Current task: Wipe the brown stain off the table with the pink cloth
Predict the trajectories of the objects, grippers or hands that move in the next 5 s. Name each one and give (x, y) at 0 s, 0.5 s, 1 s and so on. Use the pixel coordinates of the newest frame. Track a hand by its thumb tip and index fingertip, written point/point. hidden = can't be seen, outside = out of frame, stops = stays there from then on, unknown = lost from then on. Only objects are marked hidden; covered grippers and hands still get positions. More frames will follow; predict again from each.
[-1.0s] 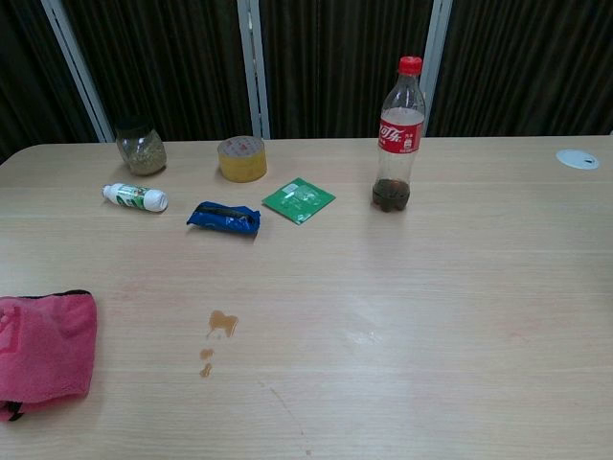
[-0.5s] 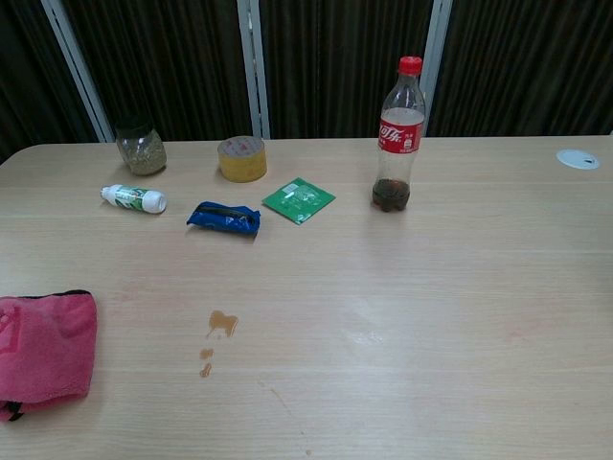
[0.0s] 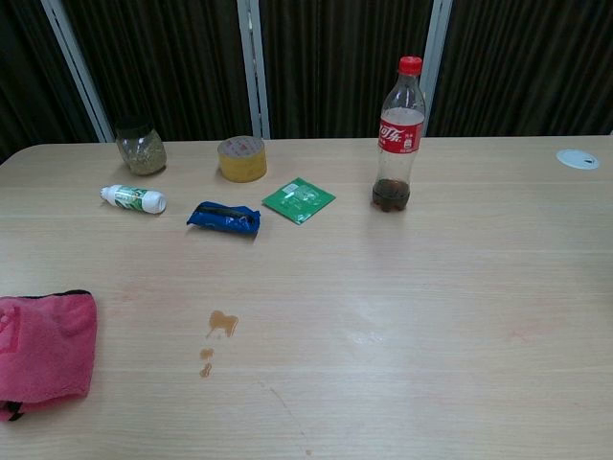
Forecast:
pink cloth: (36, 353) (36, 353) (36, 353) (35, 353) (84, 287) (188, 266) (237, 326) (210, 334) (164, 318) (191, 348) (213, 368)
left robot hand: outside outside (0, 379)/(30, 282) (0, 369)/(34, 311) (58, 292)/(78, 242) (166, 271)/(183, 219) (216, 330)/(238, 280) (189, 338)/(214, 292) (144, 322)/(167, 277) (169, 353)/(194, 303) (191, 372)/(216, 319)

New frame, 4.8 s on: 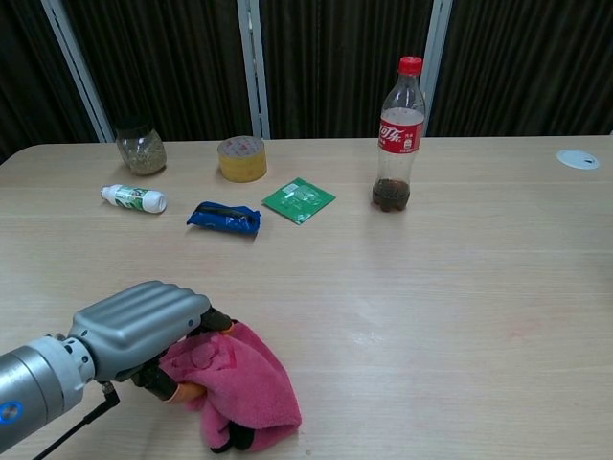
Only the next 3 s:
pink cloth: (230, 385) (187, 341) (175, 309) (222, 311) (157, 286) (94, 265) (113, 293)
left robot hand: (206, 390)/(233, 334) (170, 345)/(191, 297) (161, 312)/(178, 269) (205, 315)/(220, 269) (137, 290)/(152, 245) (65, 275)/(88, 219) (29, 280)/(68, 168)

